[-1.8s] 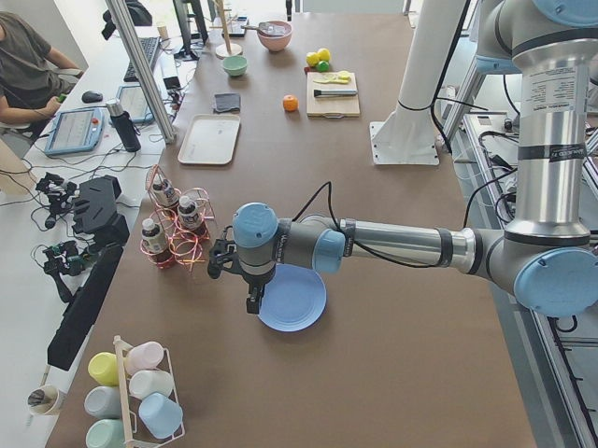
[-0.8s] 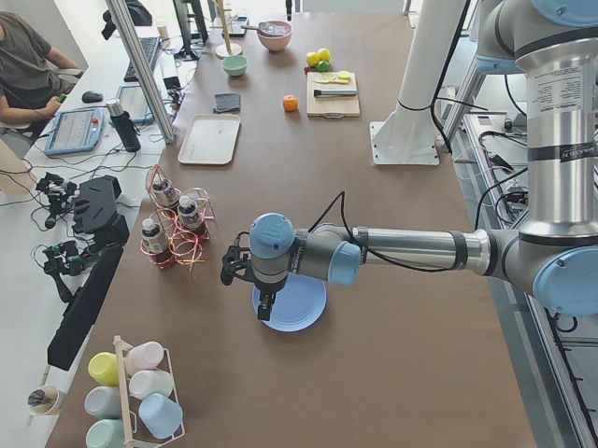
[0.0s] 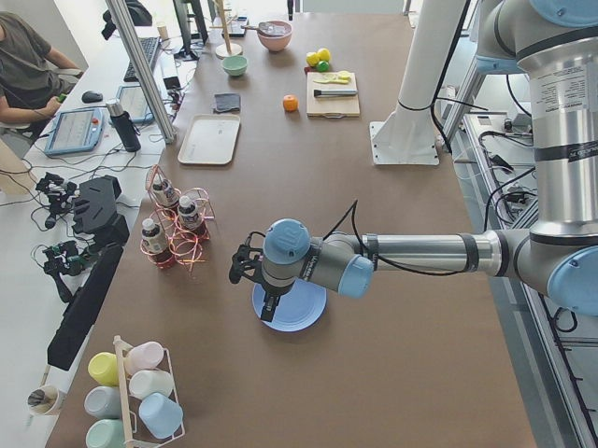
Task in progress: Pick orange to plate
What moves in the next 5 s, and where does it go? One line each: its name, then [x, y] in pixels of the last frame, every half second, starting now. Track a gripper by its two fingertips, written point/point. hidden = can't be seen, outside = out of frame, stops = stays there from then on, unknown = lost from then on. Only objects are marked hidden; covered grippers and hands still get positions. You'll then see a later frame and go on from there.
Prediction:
blue plate: [290, 297] [290, 297] [290, 297] [290, 297] [290, 297] [290, 297] [290, 297] [290, 297] [290, 297] [288, 289] [283, 255]
left gripper: [265, 321]/[268, 313] [264, 321]/[267, 313] [264, 321]/[266, 313] [266, 322]/[269, 314] [268, 323]/[271, 314] [267, 332]/[270, 324] [265, 343]/[268, 334] [267, 351]/[269, 342] [271, 352]/[273, 345] [273, 341]/[275, 337] [274, 303]/[276, 299]
right gripper: [291, 21]/[291, 18] [292, 21]/[292, 18] [293, 21]/[293, 18] [294, 21]/[294, 18] [296, 21]/[296, 18] [297, 20]/[297, 17] [298, 20]/[298, 17] [298, 20]/[298, 17] [298, 20]/[298, 17] [297, 22]/[297, 19] [293, 32]/[294, 29]

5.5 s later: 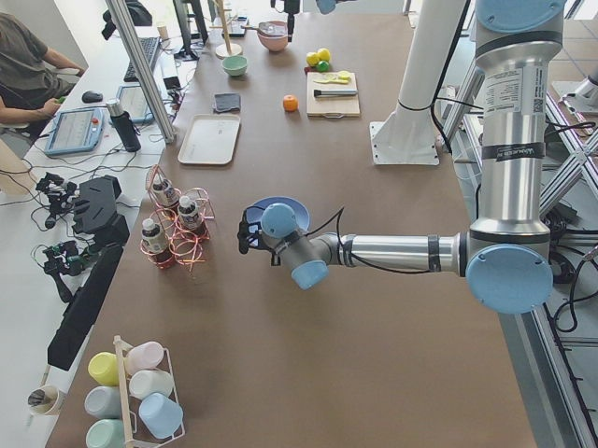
blue plate: [278, 222] [285, 186] [293, 150] [298, 135] [301, 137] stops
orange: [291, 104] [291, 104] [291, 104] [291, 104] [291, 104] [291, 104] [298, 108] [305, 113] [306, 127] hidden hidden
left gripper: [275, 266]/[277, 263] [288, 223]/[290, 220] [302, 181]/[303, 178] [310, 161]/[311, 158] [312, 162]/[313, 159] [315, 163]/[316, 160] [310, 172]/[312, 169] [305, 180]/[309, 177] [302, 188]/[306, 185] stops
right gripper: [290, 42]/[291, 39] [294, 63]/[295, 60] [299, 84]/[300, 80] [299, 96]/[299, 92] [294, 102]/[295, 97] [291, 108]/[291, 101] [298, 111]/[298, 105] [304, 117]/[305, 110] [306, 130]/[306, 123] [306, 136]/[307, 129] [306, 140]/[307, 134]

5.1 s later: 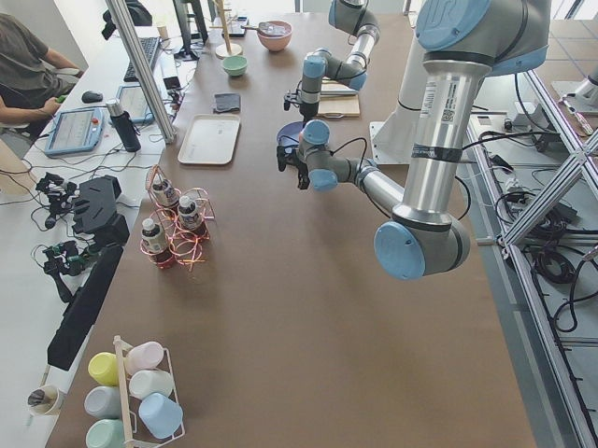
left gripper: [301, 189]/[306, 187] [283, 198]/[287, 194] [266, 209]/[270, 205] [254, 258]/[257, 253] [243, 301]/[247, 293] [245, 307]/[248, 300] [246, 314]/[249, 306] [251, 321]/[254, 313] stops
right gripper: [306, 141]/[307, 134] [292, 106]/[293, 102] [280, 72]/[281, 70] [284, 44]/[285, 41] [288, 20]/[288, 17] [292, 17]/[292, 14] [296, 14]/[296, 11] outside outside outside outside

